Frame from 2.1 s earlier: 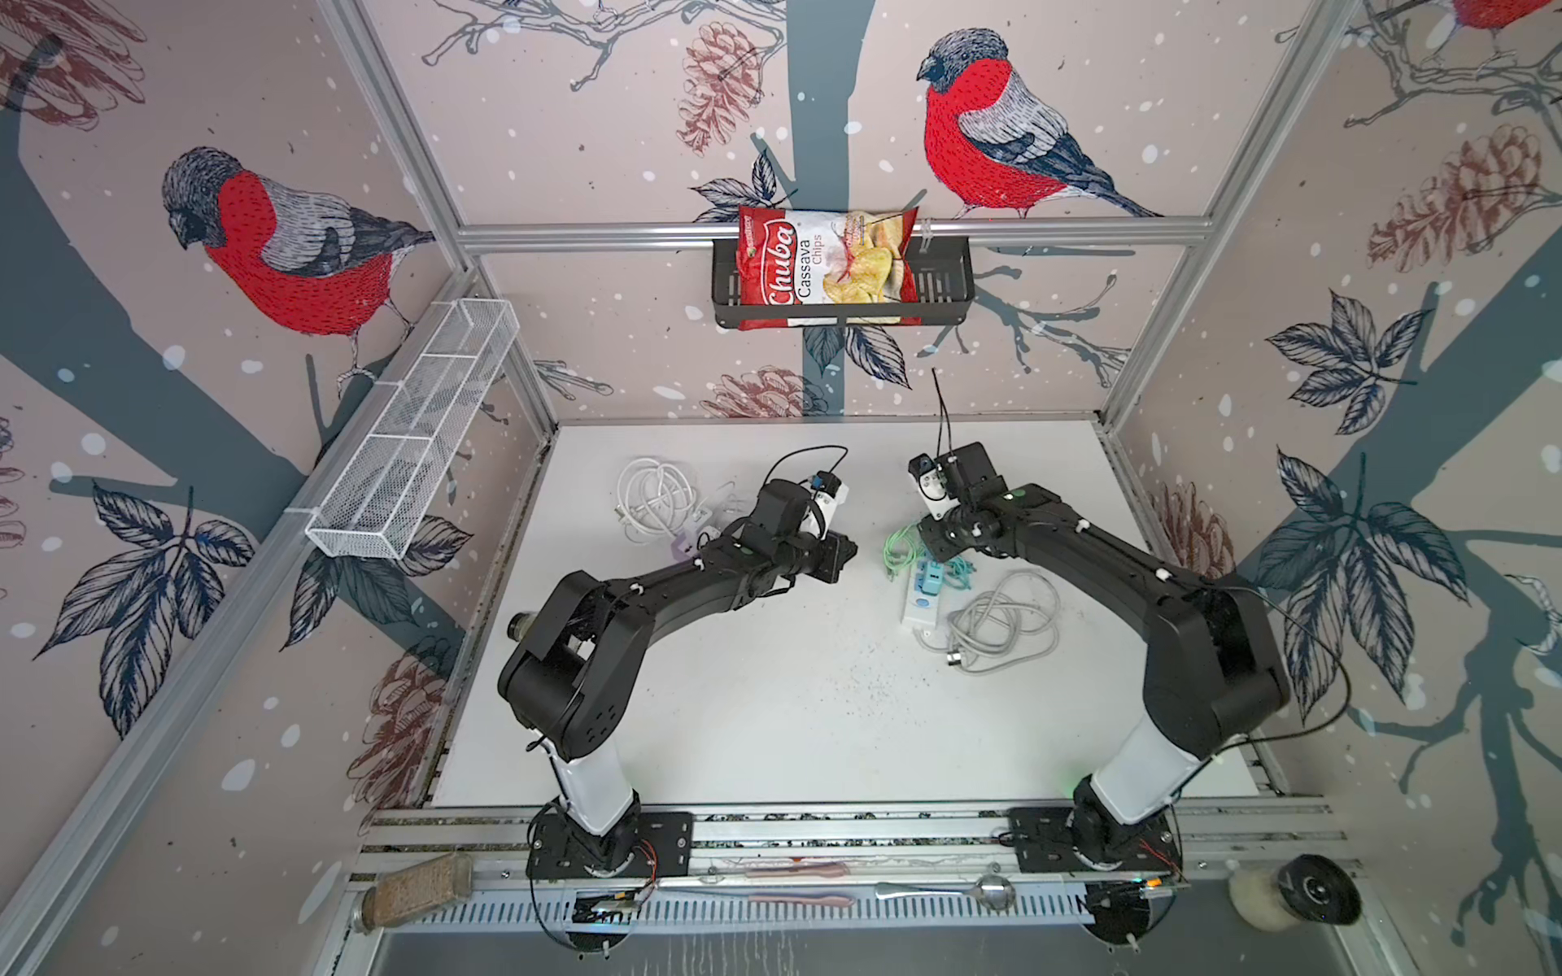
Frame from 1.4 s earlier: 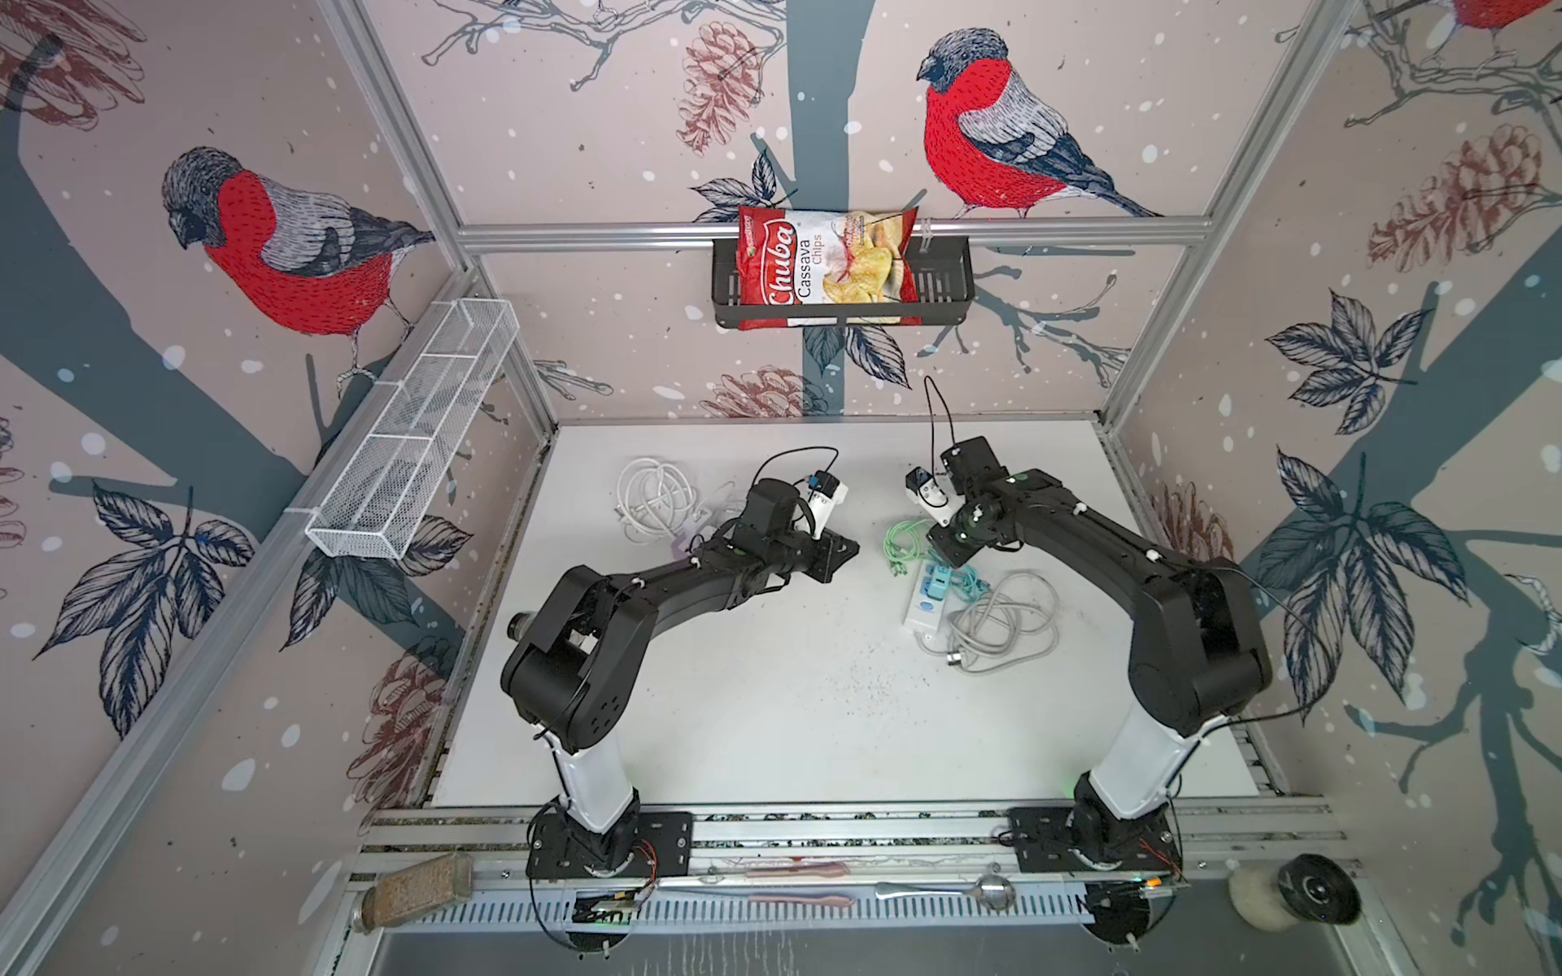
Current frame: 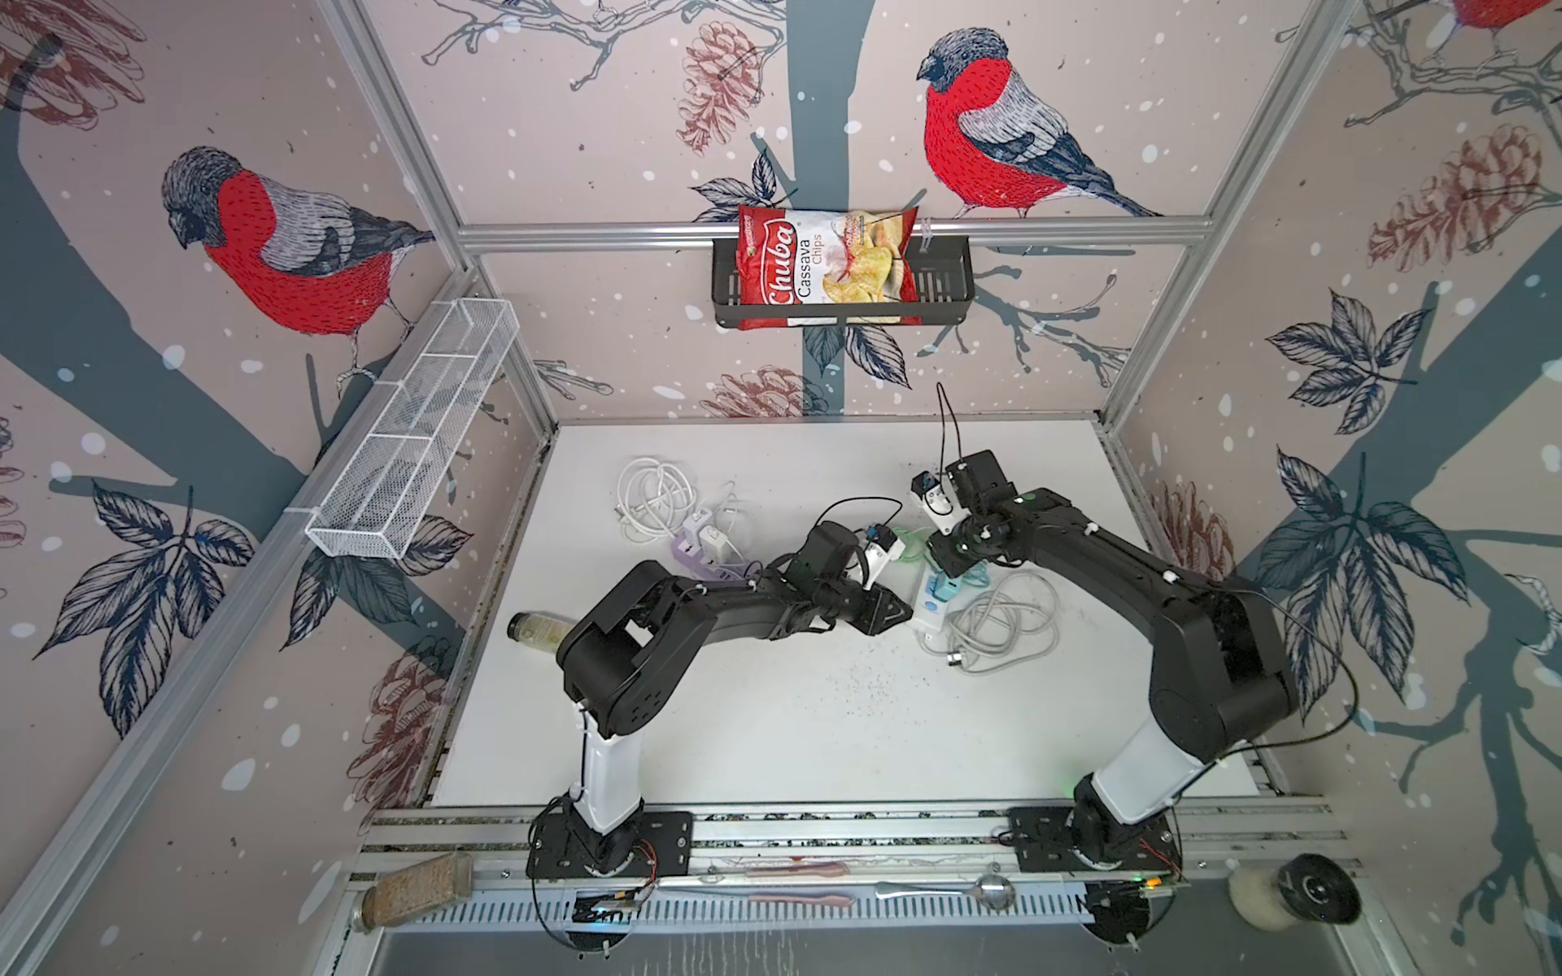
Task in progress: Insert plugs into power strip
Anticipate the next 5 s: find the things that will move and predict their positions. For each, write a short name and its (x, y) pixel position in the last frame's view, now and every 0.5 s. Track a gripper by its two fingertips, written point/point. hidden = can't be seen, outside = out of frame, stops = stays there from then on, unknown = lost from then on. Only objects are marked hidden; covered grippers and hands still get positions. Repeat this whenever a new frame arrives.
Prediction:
white and blue power strip: (937, 583) (937, 583) (940, 593) (940, 590) (941, 589) (941, 587) (937, 583) (917, 573) (893, 569) stops
green plug with coiled cable: (913, 547) (915, 559) (912, 553) (906, 550) (913, 554) (912, 555) (906, 551) (887, 548) (866, 544) stops
teal plug with cable: (962, 578) (959, 573) (969, 588) (967, 586) (970, 586) (971, 586) (969, 581) (949, 569) (928, 561) (928, 569) (920, 573)
robot's left gripper: (902, 609)/(912, 615) (906, 609)/(915, 614) (902, 605)/(911, 610) (880, 590)/(889, 594) (868, 574)/(876, 578) (870, 572)/(878, 576) (864, 574)/(871, 579) (858, 571)/(865, 575) (859, 554)/(866, 559) (867, 559)/(873, 564) (872, 569)/(884, 576)
robot's right gripper: (935, 555)/(946, 548) (940, 533)/(951, 526) (942, 560)/(952, 552) (939, 553)/(949, 544) (952, 548)/(961, 537) (951, 557)/(960, 547) (943, 556)/(952, 546) (924, 553)/(932, 542) (897, 547)/(904, 536) stops

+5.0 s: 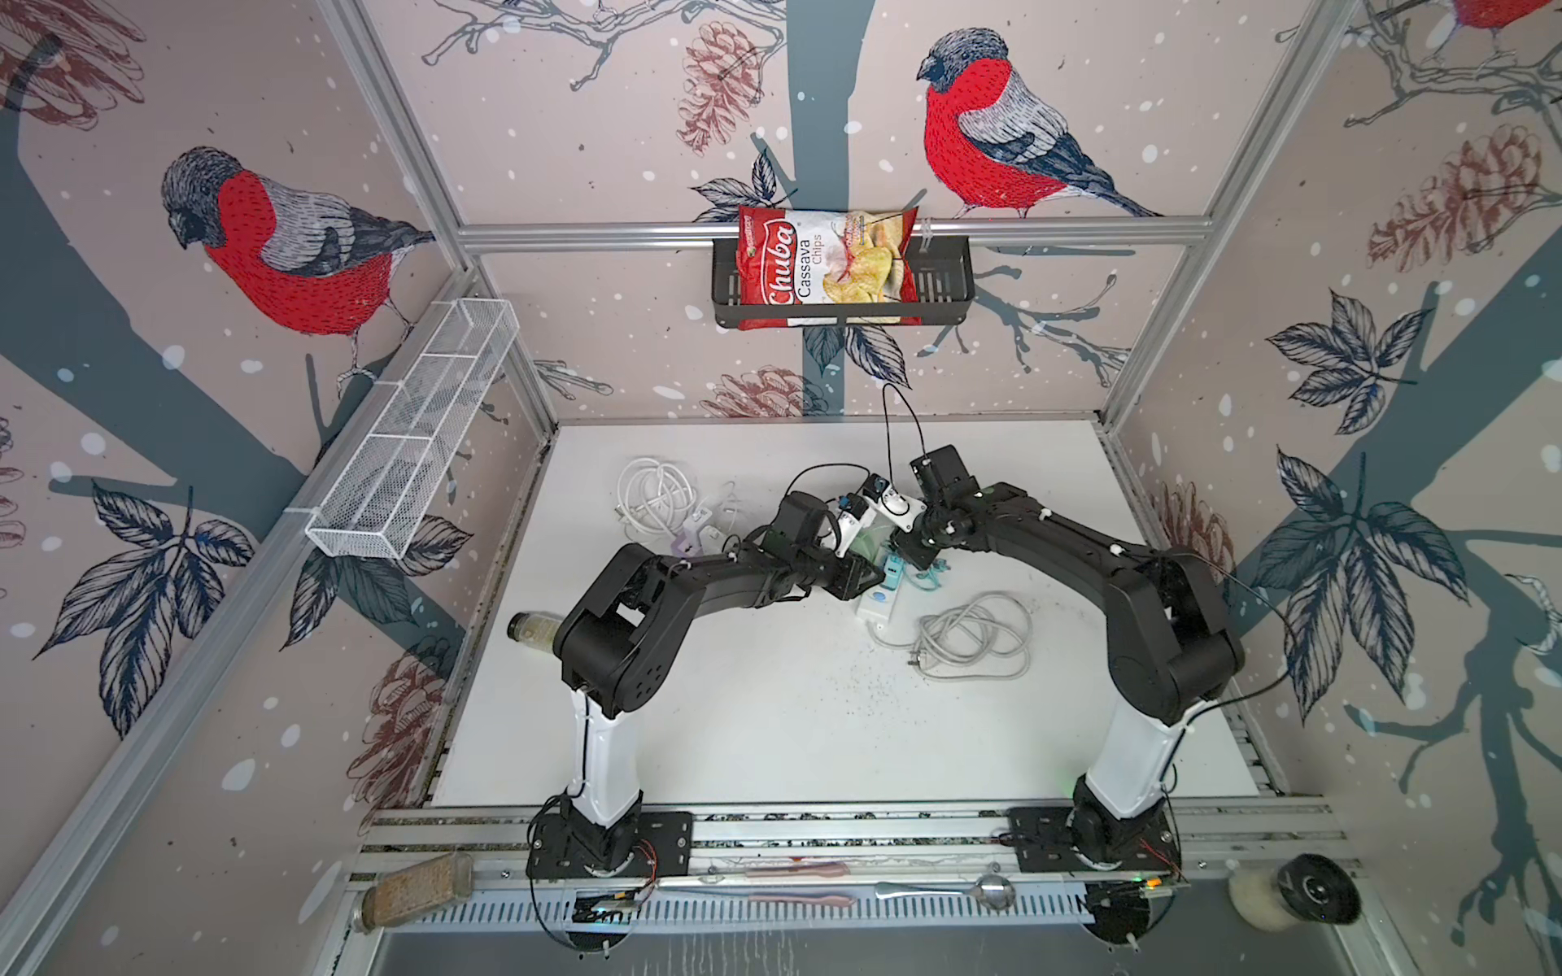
robot's left gripper: (872, 569)/(884, 576) (869, 553)/(887, 560) (869, 558)/(887, 565) (871, 564)/(889, 570) (871, 561)/(888, 566) (874, 563)/(890, 569) (873, 564)/(889, 569) (856, 568)/(877, 575) (830, 558)/(858, 567) (691, 507)/(743, 505) (581, 546)/(644, 527)
robot's right gripper: (892, 556)/(899, 546) (891, 554)/(899, 544) (888, 552)/(896, 543) (885, 553)/(893, 544) (884, 552)/(892, 543) (896, 561)/(910, 547) (897, 572)/(914, 555) (910, 547)/(932, 530) (949, 496)/(979, 485) (1035, 462)/(1102, 475) (1078, 497)/(1141, 528)

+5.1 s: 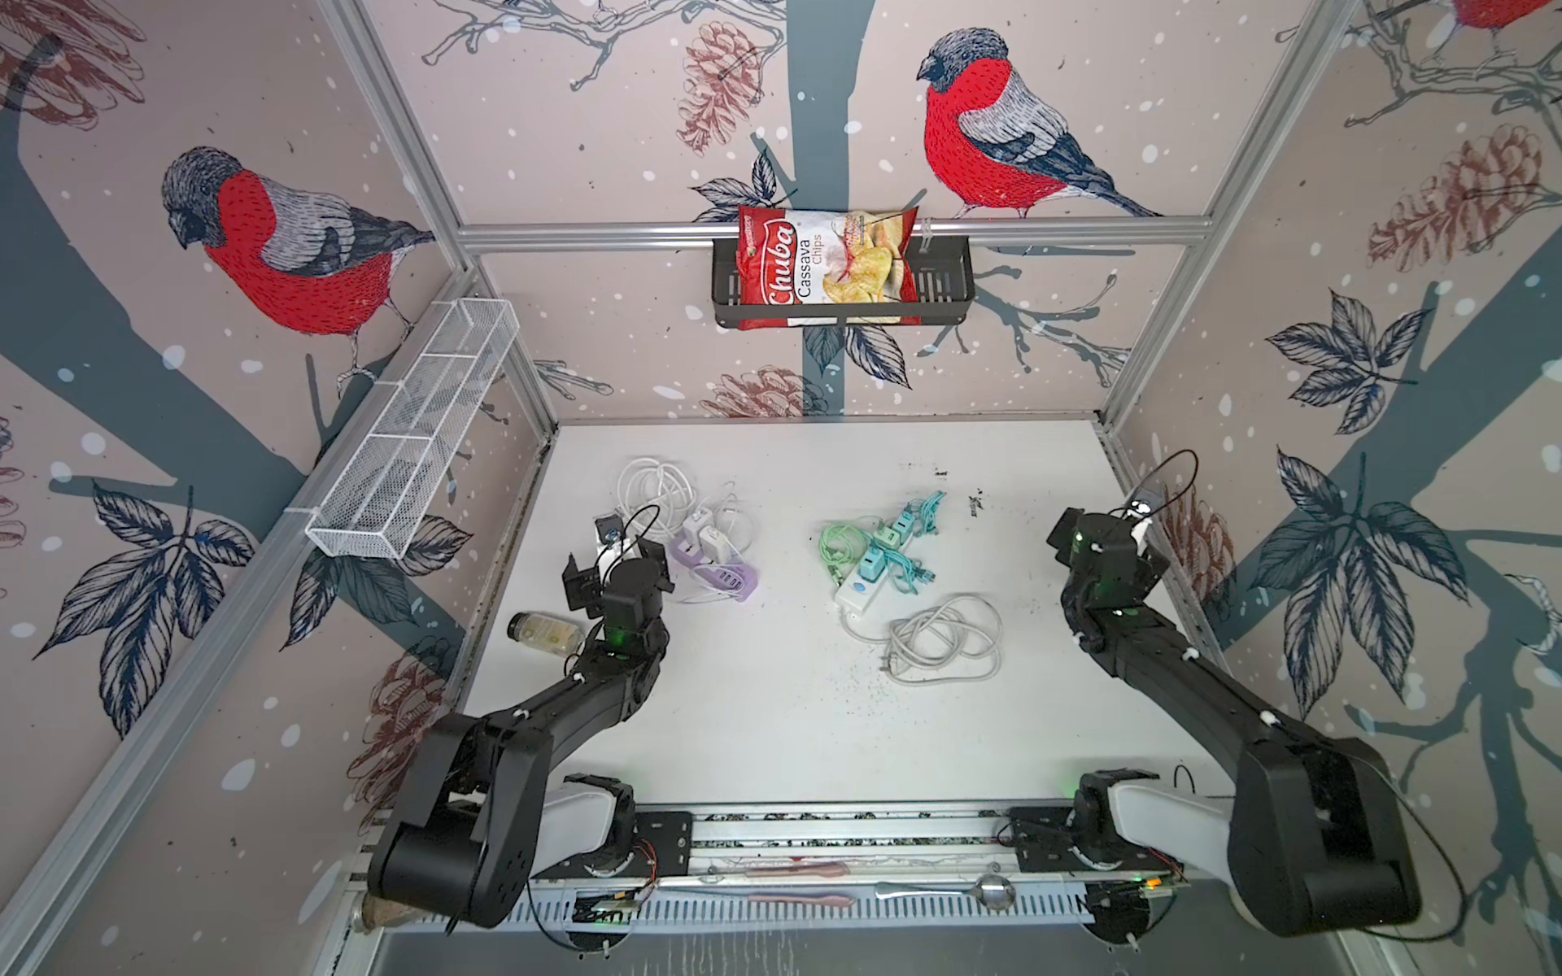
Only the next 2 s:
robot's left gripper: (574, 558)/(636, 540) (593, 564)/(654, 554) (592, 571)/(654, 559) (596, 582)/(659, 573) unknown
robot's right gripper: (1083, 513)/(1146, 546) (1101, 554)/(1163, 591) (1037, 553)/(1098, 567) (1041, 541)/(1103, 555) unknown

